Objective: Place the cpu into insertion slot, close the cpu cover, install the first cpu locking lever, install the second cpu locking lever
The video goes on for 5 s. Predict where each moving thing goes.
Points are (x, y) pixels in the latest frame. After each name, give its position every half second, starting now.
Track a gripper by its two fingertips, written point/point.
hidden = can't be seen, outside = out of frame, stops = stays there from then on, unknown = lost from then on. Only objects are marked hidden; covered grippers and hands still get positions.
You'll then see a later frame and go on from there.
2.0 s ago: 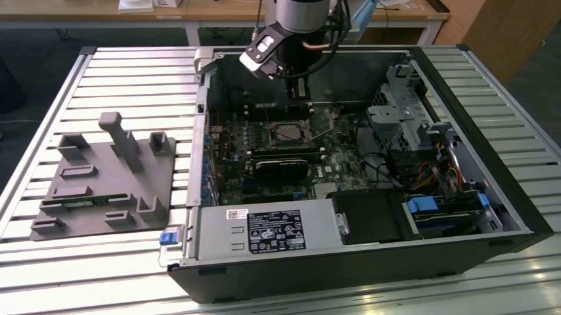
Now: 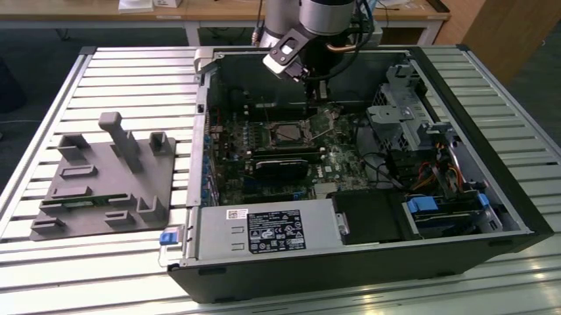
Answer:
gripper: (310, 119)/(310, 119) (315, 119)/(315, 118) (316, 119)/(316, 119) (321, 119)/(321, 118) (324, 118)/(324, 118) (328, 118)/(328, 118) (330, 118)/(330, 118) (333, 118)/(333, 118) (336, 118)/(336, 118) stops

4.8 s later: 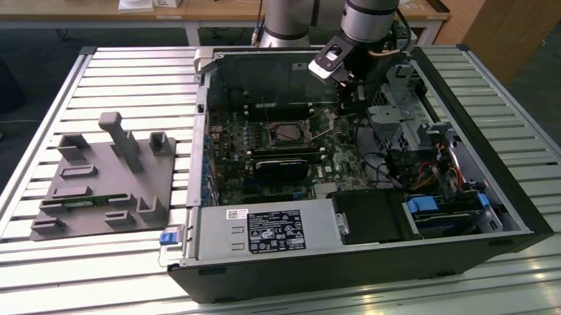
metal CPU socket cover: (319, 124) (319, 124) (319, 124) (318, 123) (318, 123) (317, 122) (316, 122) (314, 122) (312, 122) (310, 122) (307, 122)
gripper: (340, 119)/(340, 119) (341, 121)/(340, 121) (339, 122)/(339, 122) (337, 122)/(337, 122) (335, 121)/(335, 121) (333, 121)/(333, 121) (331, 121)/(331, 121) (327, 121)/(327, 121) (322, 122)/(322, 122) (319, 122)/(319, 122) (316, 122)/(316, 122)

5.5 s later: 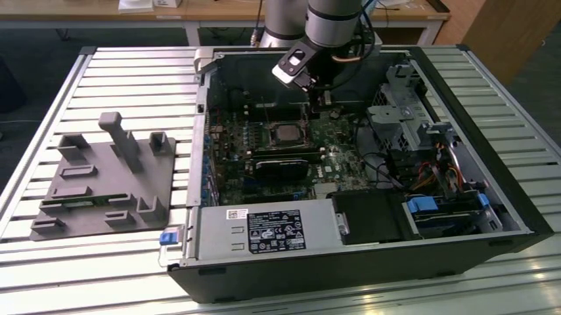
metal CPU socket cover: (305, 122) (288, 132) stops
gripper: (313, 123)/(312, 122) (311, 123)/(311, 123) (310, 124)/(310, 124) (308, 125)/(308, 124) (307, 125)/(307, 125) (306, 125)/(306, 125) (305, 125)/(305, 125) (304, 125)/(304, 125) (300, 126)/(300, 125) stops

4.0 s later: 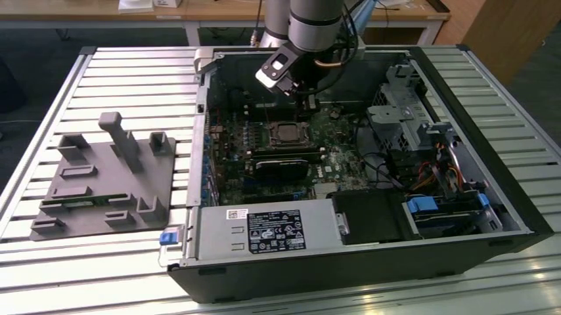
gripper: (300, 126)/(300, 125) (299, 127)/(299, 127) (299, 128)/(299, 128) (296, 129)/(296, 128) (293, 130)/(293, 129) (290, 131)/(290, 131) (286, 132)/(286, 132) (283, 134)/(283, 134) (281, 135)/(281, 135) stops

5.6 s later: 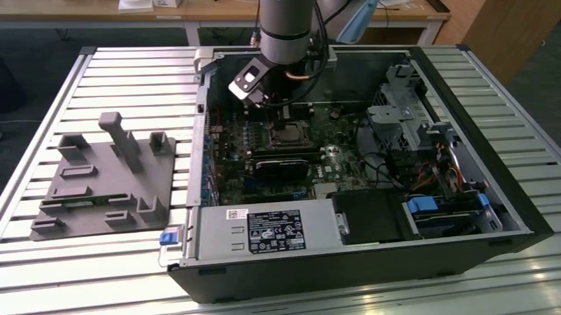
gripper: (279, 134)/(279, 134) (281, 133)/(281, 133) (284, 133)/(284, 133) (285, 133)/(285, 133) (286, 133)/(286, 133) (286, 133)/(286, 133) (286, 131)/(286, 131) (286, 128)/(286, 128) (287, 123)/(287, 123) (287, 119)/(287, 119) (287, 118)/(287, 118)

